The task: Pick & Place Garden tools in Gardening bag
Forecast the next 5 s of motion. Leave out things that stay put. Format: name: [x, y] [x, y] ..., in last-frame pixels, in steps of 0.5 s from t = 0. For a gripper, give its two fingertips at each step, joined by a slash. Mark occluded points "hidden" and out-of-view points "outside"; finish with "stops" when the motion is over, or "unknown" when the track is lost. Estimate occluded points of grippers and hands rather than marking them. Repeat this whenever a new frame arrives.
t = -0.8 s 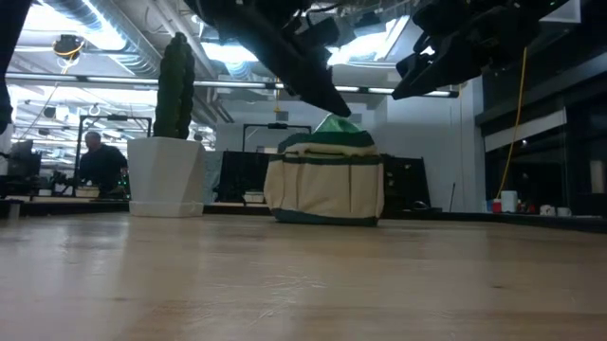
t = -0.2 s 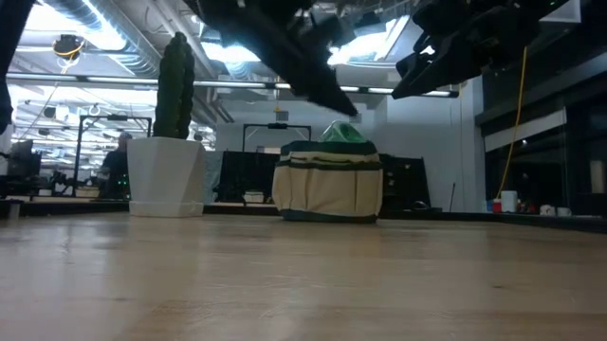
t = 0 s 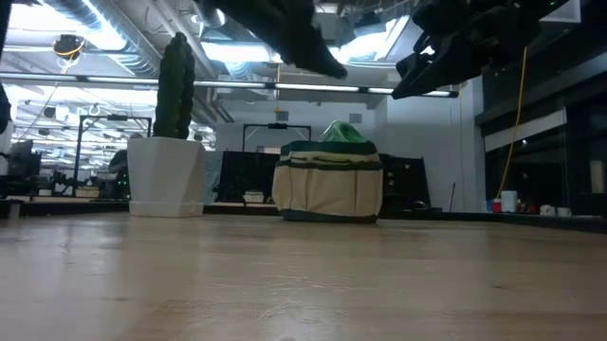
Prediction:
robot's left gripper: [343, 80]/[345, 80] [281, 56]/[283, 54] [229, 53]/[229, 51] [188, 92]/[188, 92] [167, 102]/[167, 101] stops
robot's right gripper: [411, 90]/[393, 97] [410, 90]/[393, 96] [411, 90]/[393, 97] [411, 90]/[393, 97] [411, 90]/[393, 97] [391, 66]/[377, 74] [423, 68]/[411, 82] [470, 98]/[456, 109] [485, 97]/[470, 104] [489, 93]/[472, 97] [489, 92]/[472, 97]

